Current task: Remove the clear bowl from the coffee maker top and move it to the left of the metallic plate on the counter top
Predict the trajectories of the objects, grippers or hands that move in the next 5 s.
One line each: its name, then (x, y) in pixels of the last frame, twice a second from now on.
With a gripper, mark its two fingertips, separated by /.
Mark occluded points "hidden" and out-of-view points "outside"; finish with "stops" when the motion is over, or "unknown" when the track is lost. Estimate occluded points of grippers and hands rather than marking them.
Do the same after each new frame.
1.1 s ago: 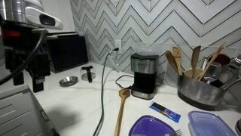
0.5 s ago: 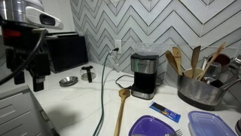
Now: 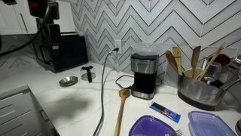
clear plastic bowl: (147, 49) (147, 49) (147, 49) (147, 49) (147, 49) (147, 49) (142, 46) (137, 42) (132, 39) (107, 41) (83, 43)
gripper: (54, 57)/(46, 50) (88, 44)/(84, 37) (117, 42)/(115, 34) (135, 44)/(135, 35) (139, 50)/(141, 41) (140, 52)/(143, 43) (142, 54)/(143, 49) (142, 52)/(143, 51) (131, 44)/(131, 43) (97, 42)/(97, 41) (72, 47)/(72, 47)

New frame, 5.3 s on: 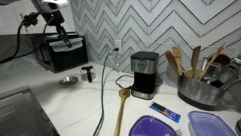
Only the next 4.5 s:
clear plastic bowl: (66, 45) (56, 50) (47, 55) (47, 64) (47, 73) (48, 79) stops
gripper: (70, 48)/(70, 47) (68, 48)/(68, 48) (56, 56)/(56, 56) (58, 64)/(58, 64) (60, 72)/(59, 72) (60, 76)/(59, 76) (63, 76)/(58, 76) (61, 64)/(50, 63) (63, 58)/(52, 56) (59, 58)/(47, 56)

